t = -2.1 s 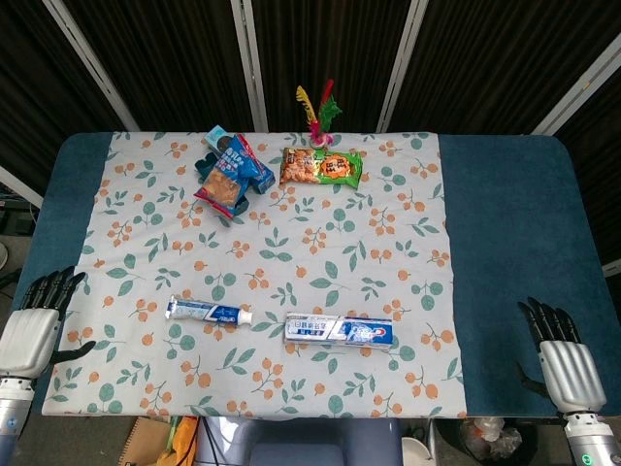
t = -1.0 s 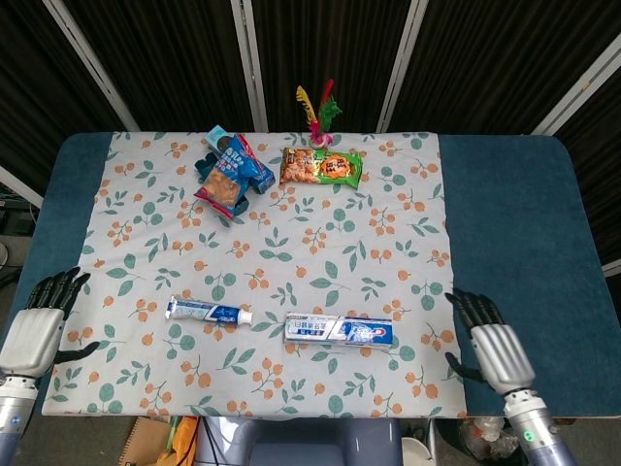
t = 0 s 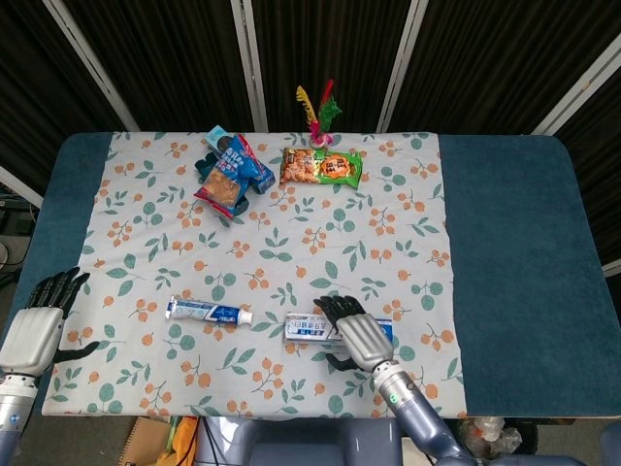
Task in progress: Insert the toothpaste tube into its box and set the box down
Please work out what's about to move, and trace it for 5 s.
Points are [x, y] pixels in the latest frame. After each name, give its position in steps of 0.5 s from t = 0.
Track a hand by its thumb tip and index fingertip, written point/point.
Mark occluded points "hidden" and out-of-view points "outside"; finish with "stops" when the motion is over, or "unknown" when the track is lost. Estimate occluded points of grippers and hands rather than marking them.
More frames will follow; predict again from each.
blue and white toothpaste box: [339, 330] [339, 330] [341, 328] [355, 329] [359, 320] [365, 314] [368, 313] [374, 306] [387, 292] [386, 288] [389, 287]
blue and white toothpaste tube: [209, 312] [209, 312] [209, 312] [209, 312] [209, 312] [209, 312] [209, 313] [210, 312] [207, 243] [245, 220] [258, 231]
left robot hand: [98, 344]/[89, 275] [99, 344]/[90, 276] [101, 345]/[92, 277] [103, 345]/[94, 277] [134, 320]/[140, 275] [175, 324]/[186, 288] [193, 325]/[202, 300] [195, 321]/[201, 304] [189, 253]/[196, 235] [222, 222]/[239, 205] [239, 229]/[264, 207]
right robot hand: [327, 355]/[315, 301] [318, 357]/[305, 306] [323, 343]/[314, 307] [337, 338]/[333, 308] [341, 327]/[338, 296] [347, 321]/[344, 290] [349, 320]/[347, 288] [355, 312]/[353, 281] [368, 298]/[367, 267] [367, 295]/[367, 262] [370, 293]/[371, 260]

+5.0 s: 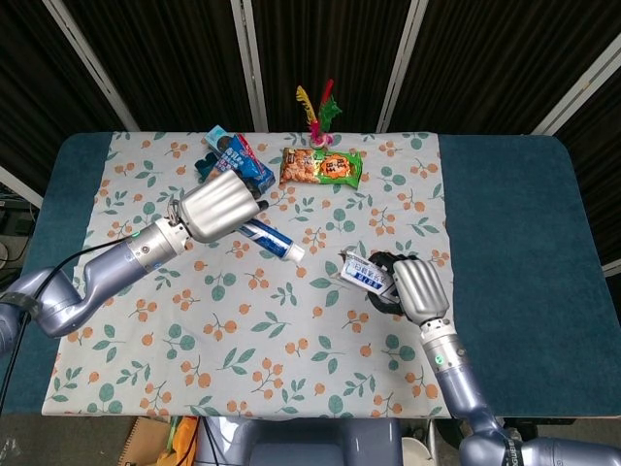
blue and white toothpaste box: [389, 287] [390, 290] [393, 287] [400, 284] [403, 282] [408, 278] [415, 272] [449, 252] [477, 246] [443, 299] [411, 319]
blue and white toothpaste tube: [258, 231] [275, 235] [302, 243] [326, 249] [349, 249] hidden hidden hidden hidden hidden hidden
left robot hand: [239, 229]/[264, 207] [258, 235]/[281, 212] [285, 242]/[308, 219] [307, 246]/[331, 225] [331, 248]/[355, 228] [357, 249]/[381, 230] [359, 243]/[390, 219] [305, 217]/[329, 188] [166, 266]/[178, 232] [122, 317]/[128, 281] [117, 326]/[124, 288]
right robot hand: [370, 293]/[371, 260] [369, 296]/[371, 263] [375, 293]/[376, 259] [380, 289]/[383, 255] [382, 286]/[388, 252] [391, 275]/[402, 243] [401, 266]/[414, 238] [441, 247]/[463, 222] [471, 241]/[496, 217] [427, 298]/[437, 272] [395, 324]/[398, 299]

